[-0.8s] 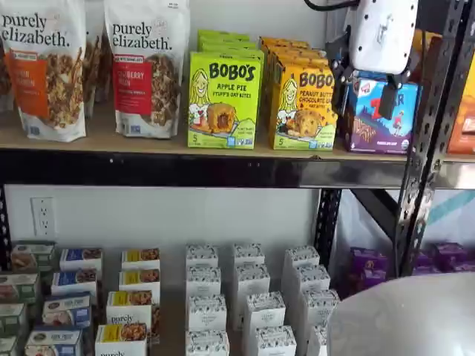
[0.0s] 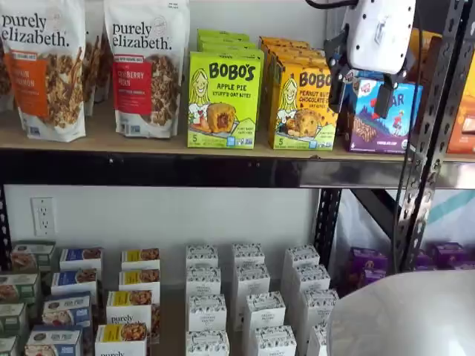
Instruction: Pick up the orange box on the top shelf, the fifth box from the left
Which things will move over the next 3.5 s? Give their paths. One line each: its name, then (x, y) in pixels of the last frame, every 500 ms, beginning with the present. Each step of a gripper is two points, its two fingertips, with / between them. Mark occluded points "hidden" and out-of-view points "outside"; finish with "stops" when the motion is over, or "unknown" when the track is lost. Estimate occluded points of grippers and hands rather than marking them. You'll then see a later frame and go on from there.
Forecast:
robot gripper: (333, 111)/(381, 116) (327, 104)/(374, 108) (321, 96)/(367, 99) (316, 87)/(361, 90) (310, 80)/(354, 82) (304, 74)/(347, 75) (300, 68)/(341, 69) (297, 60)/(337, 61)

